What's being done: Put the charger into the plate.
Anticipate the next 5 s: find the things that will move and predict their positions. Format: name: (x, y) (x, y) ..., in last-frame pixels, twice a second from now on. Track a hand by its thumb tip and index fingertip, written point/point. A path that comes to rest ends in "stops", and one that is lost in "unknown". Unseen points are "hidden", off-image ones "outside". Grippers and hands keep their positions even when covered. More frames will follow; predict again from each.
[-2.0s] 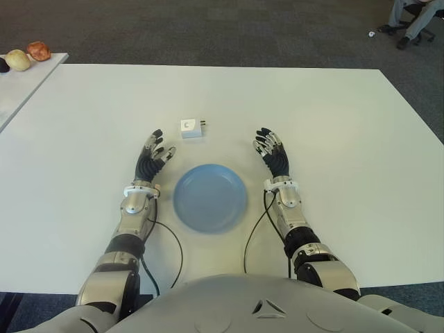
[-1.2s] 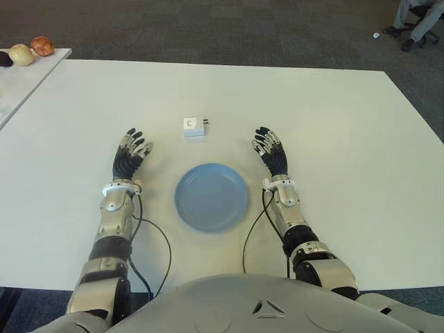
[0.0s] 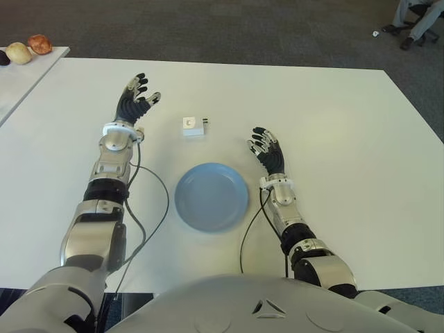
white charger: (193, 128) (193, 128) (193, 128) (193, 128) hidden hidden (182, 126) (173, 127) (158, 131) (150, 139) (138, 152)
left robot hand: (159, 94)/(144, 74) (185, 102)/(177, 77) (200, 125)/(200, 95) (207, 142)/(213, 112) (208, 149)/(216, 122) (207, 150)/(216, 127) (200, 145)/(208, 126) (195, 145)/(198, 124) (180, 146)/(180, 123) (169, 151)/(170, 127) (153, 165)/(158, 139)
right robot hand: (248, 142)/(256, 128) (251, 141)/(258, 127) (259, 142)/(266, 127) (263, 144)/(270, 129) (264, 148)/(271, 134) (265, 153)/(273, 138) stops

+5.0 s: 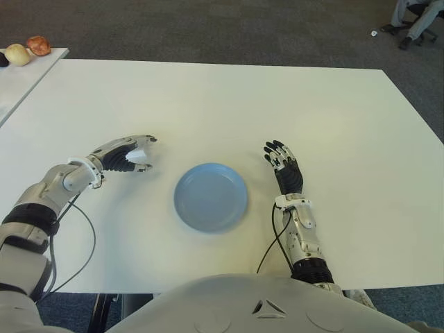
white charger: (137, 153) (129, 166) (129, 167) (129, 168) (129, 168) (128, 168) (127, 167) (129, 165) (132, 161) (134, 161) (137, 161)
left robot hand: (152, 166)/(157, 139) (146, 180)/(153, 151) (146, 187)/(155, 156) (147, 190)/(157, 156) (147, 182)/(154, 145) (141, 167)/(142, 128) (130, 155)/(124, 117) (127, 164)/(119, 130) (130, 161)/(125, 133) (134, 161)/(132, 135) (137, 161)/(138, 138)

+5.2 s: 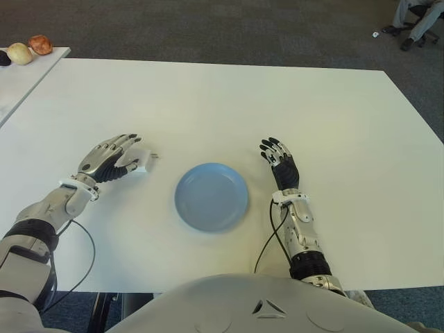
white charger: (138, 161) (144, 163) (144, 164) (144, 164) (144, 164) (144, 164) (144, 164) (145, 165) stops
left robot hand: (138, 161)/(141, 139) (144, 163)/(148, 142) (145, 164)/(150, 144) (148, 163)/(153, 142) (152, 161)/(156, 140) (153, 162)/(157, 141) (154, 164)/(158, 143) (155, 165)/(160, 145) (157, 166)/(162, 146) stops

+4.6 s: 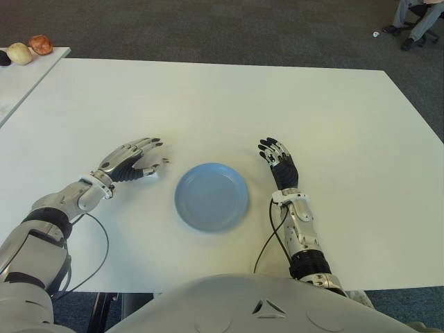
white charger: (148, 165) (149, 165) (149, 164) (149, 165) (147, 168) (144, 170) (142, 171) (141, 171) (141, 170) (142, 166) (142, 166)
left robot hand: (159, 165)/(163, 144) (159, 165)/(165, 144) (160, 165)/(167, 145) (159, 166)/(168, 146) (158, 168)/(168, 149) (154, 172)/(167, 154) (153, 173)/(166, 156) (152, 173)/(166, 157) (153, 172)/(166, 155) (154, 161)/(165, 141) (158, 136)/(160, 112)

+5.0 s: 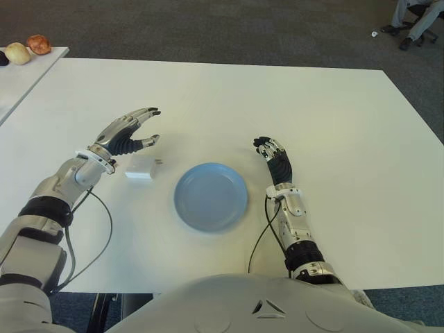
left robot hand: (158, 136)/(160, 112) (153, 133)/(152, 109) (147, 133)/(140, 109) (138, 151)/(122, 127) (137, 169)/(115, 149) (140, 178)/(117, 160) (154, 175)/(132, 157) (168, 169)/(148, 153) (173, 166)/(153, 151) stops

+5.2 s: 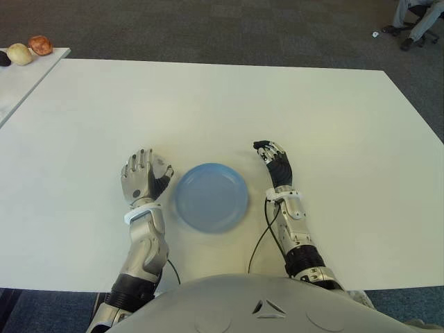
left robot hand: (171, 166)/(151, 149) (168, 162)/(148, 145) (164, 157)/(145, 138) (161, 151)/(142, 130) (158, 149)/(139, 128) (155, 153)/(136, 132) (154, 153)/(137, 133) (153, 153)/(138, 135) (153, 153)/(139, 135) stops

